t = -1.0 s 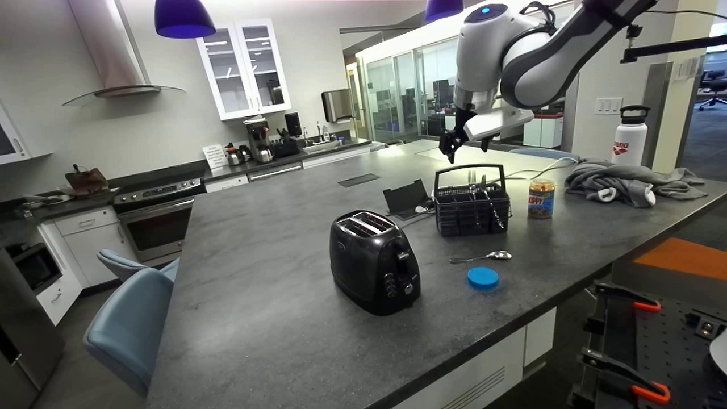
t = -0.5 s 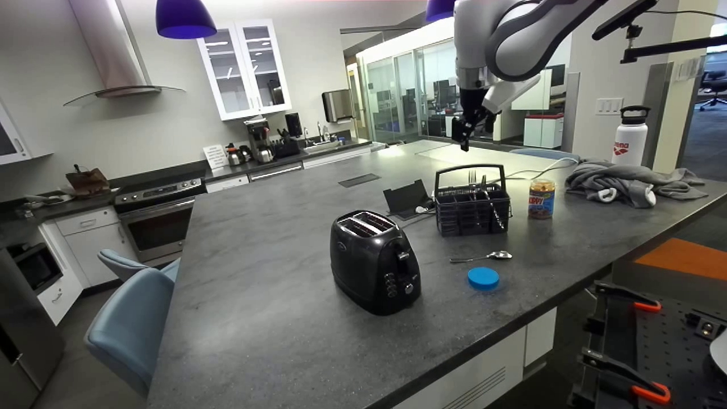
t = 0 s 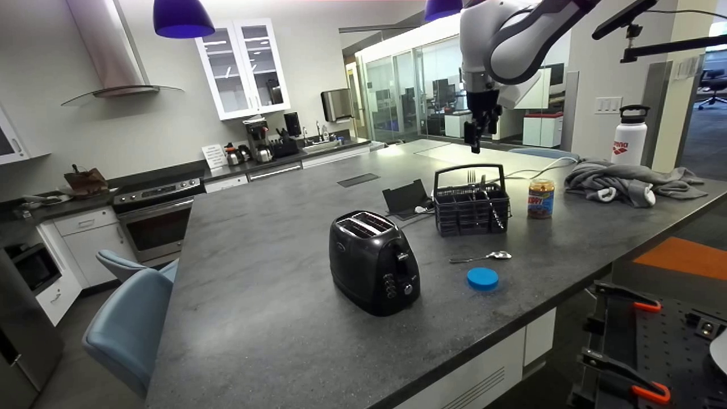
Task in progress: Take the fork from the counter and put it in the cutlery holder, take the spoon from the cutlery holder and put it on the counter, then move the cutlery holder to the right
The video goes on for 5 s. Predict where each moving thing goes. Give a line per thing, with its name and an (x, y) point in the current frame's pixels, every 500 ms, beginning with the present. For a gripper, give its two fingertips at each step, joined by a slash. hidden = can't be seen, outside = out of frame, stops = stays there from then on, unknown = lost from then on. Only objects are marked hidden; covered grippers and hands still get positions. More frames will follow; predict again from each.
gripper: (491, 134)/(476, 152) (494, 135)/(484, 151) (502, 123)/(503, 136) (488, 139)/(495, 149) (485, 144)/(492, 154) (477, 151)/(482, 160) (468, 158)/(471, 168) (465, 164)/(468, 174) (464, 172)/(465, 176) (464, 175)/(464, 176) (460, 165)/(461, 166)

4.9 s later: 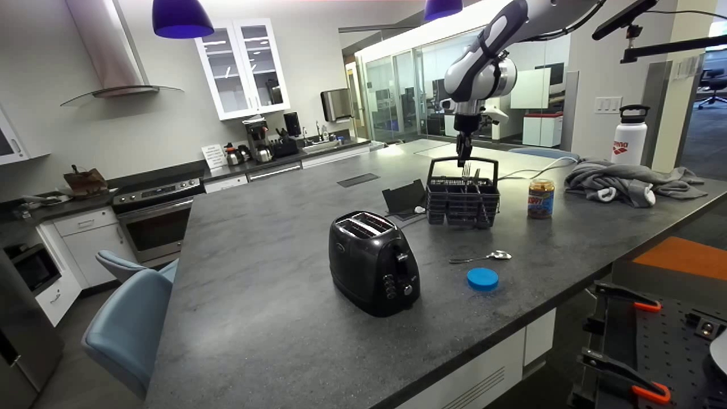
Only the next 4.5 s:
black cutlery holder: (462, 198) (474, 176) (489, 163) (504, 161) (511, 166) (510, 174) (509, 179) stops
gripper: (461, 167)/(461, 168) (470, 146)/(470, 147) (486, 132)/(487, 133) (502, 131)/(503, 132) (511, 141)/(512, 142) (508, 148)/(509, 149) (505, 152)/(507, 153) (502, 139)/(508, 144) (490, 124)/(496, 129) (471, 115)/(473, 122)

